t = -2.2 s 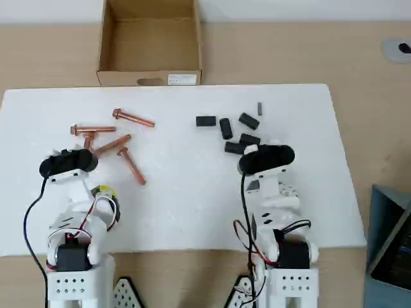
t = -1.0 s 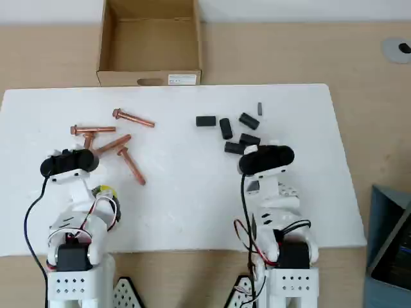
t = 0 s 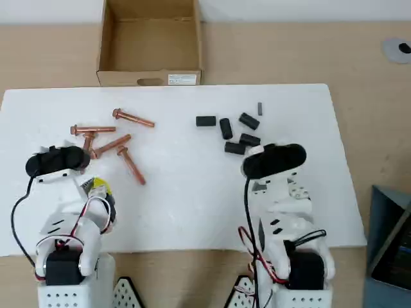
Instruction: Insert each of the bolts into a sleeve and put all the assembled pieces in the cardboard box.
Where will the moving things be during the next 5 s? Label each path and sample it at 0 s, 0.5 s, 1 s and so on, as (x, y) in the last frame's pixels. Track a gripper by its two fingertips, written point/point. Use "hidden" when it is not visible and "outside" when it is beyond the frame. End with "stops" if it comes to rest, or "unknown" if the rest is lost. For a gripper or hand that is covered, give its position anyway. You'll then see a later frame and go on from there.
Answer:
black sleeve: (249, 121) (249, 121) (249, 121) (249, 121) hidden hidden hidden hidden hidden (263, 119) (278, 156)
left gripper: (91, 180)/(97, 180) (86, 165)/(92, 165) (82, 163)/(90, 163) (79, 164)/(91, 163) (79, 164)/(97, 163) (80, 165)/(100, 165) (80, 165)/(100, 165) (80, 166)/(100, 165) (80, 168)/(100, 167) (80, 170)/(101, 169) (93, 159)/(111, 158)
right gripper: (262, 172)/(268, 171) (267, 147)/(275, 145) (257, 140)/(267, 137) (247, 137)/(260, 132) (247, 130)/(259, 121) (247, 129)/(258, 118) (248, 128)/(257, 117) (248, 127)/(255, 116) (252, 125)/(260, 116) (256, 123)/(267, 115) (271, 158)/(284, 153)

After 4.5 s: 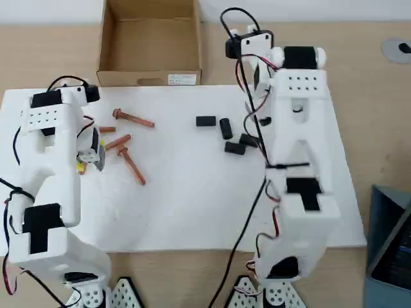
black sleeve: (263, 119) (278, 156) (291, 185) hidden hidden hidden hidden hidden (301, 170) (285, 175) hidden
copper bolt: (132, 166) (132, 166) (132, 166) (132, 166) (131, 166) (130, 166) (127, 164) (114, 147) (103, 165) (101, 176) (114, 168)
left gripper: (80, 170)/(101, 169) (93, 159)/(111, 158) (107, 152)/(122, 150) (121, 158)/(134, 157) (121, 160)/(133, 158) (122, 162)/(132, 160) (120, 159)/(129, 158) (108, 139)/(118, 138) (97, 156)/(108, 155) (95, 169)/(106, 167) (106, 163)/(116, 160)
right gripper: (256, 123)/(267, 115) (271, 158)/(284, 153) (283, 187)/(297, 184) (283, 191)/(297, 189) (283, 191)/(297, 189) (283, 191)/(297, 189) (284, 190)/(298, 189) (288, 187)/(302, 186) (291, 178)/(306, 179) (277, 177)/(292, 176) (240, 178)/(254, 174)

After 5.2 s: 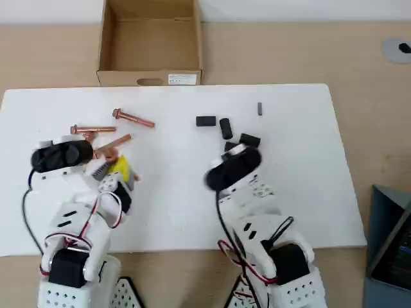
copper bolt: (121, 165) (137, 166) (153, 167) (159, 167) (160, 167) (163, 170) (170, 176) (176, 183) (180, 186) (203, 176) hidden
left gripper: (112, 161)/(122, 158) (128, 162)/(137, 158) (143, 164)/(152, 158) (149, 164)/(158, 158) (149, 164)/(158, 158) (152, 166)/(161, 162) (158, 171)/(168, 169) (164, 176)/(175, 177) (163, 174)/(184, 177) (121, 161)/(138, 161) (97, 170)/(104, 169)
right gripper: (223, 178)/(236, 171) (204, 184)/(216, 176) (186, 190)/(197, 180) (179, 192)/(189, 182) (179, 192)/(189, 182) (178, 192)/(189, 182) (178, 192)/(188, 182) (178, 192)/(188, 182) (178, 192)/(189, 182) (200, 182)/(211, 173) (225, 154)/(238, 147)

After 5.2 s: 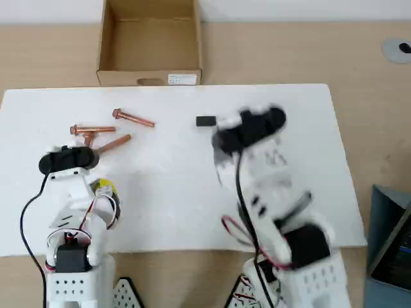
right gripper: (232, 140)/(245, 133) (200, 78)/(212, 72) (175, 45)/(185, 39) (172, 44)/(184, 37) (174, 51)/(188, 43) (186, 71)/(202, 61) (202, 102)/(214, 90) (205, 113)/(214, 101) (206, 120)/(211, 107) (207, 126)/(209, 113) (206, 124)/(208, 111)

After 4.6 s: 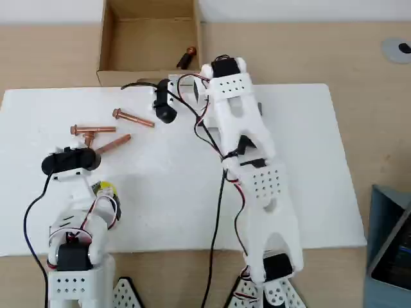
left gripper: (99, 184)/(105, 183) (99, 184)/(105, 183) (99, 184)/(105, 183) (99, 184)/(105, 183) (99, 183)/(105, 182) (93, 176)/(100, 175) (95, 155)/(106, 148) (101, 134)/(115, 123) (105, 119)/(121, 106) (112, 115)/(124, 104) (123, 119)/(135, 110)
right gripper: (207, 128)/(208, 114) (205, 123)/(208, 110) (204, 119)/(208, 106) (210, 114)/(217, 103) (237, 133)/(249, 127) (270, 167)/(284, 164) (289, 183)/(303, 183) (293, 185)/(307, 185) stops

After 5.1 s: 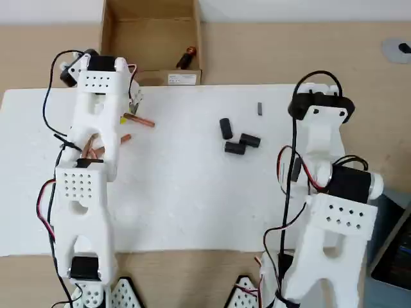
black sleeve: hidden hidden hidden (308, 158) (309, 165) (309, 171) (307, 172) (261, 172) (217, 173) (194, 178) (184, 185)
copper bolt: (134, 118) (132, 123) (130, 124) (127, 96) (127, 58) (106, 76) (96, 133) (105, 155) (121, 161) (140, 160) (152, 164)
left gripper: (123, 121)/(134, 112) (122, 126)/(132, 118) (123, 124)/(132, 118) (119, 93)/(127, 87) (117, 52)/(127, 46) (96, 65)/(109, 59) (85, 124)/(99, 118) (93, 149)/(106, 143) (109, 157)/(122, 151) (127, 156)/(140, 150) (140, 158)/(153, 152)
right gripper: (294, 185)/(308, 185) (294, 184)/(308, 185) (294, 184)/(308, 185) (300, 162)/(315, 164) (301, 169)/(316, 171) (301, 175)/(317, 176) (298, 174)/(315, 175) (255, 177)/(270, 172) (213, 181)/(226, 171) (190, 187)/(202, 175) (180, 194)/(192, 182)

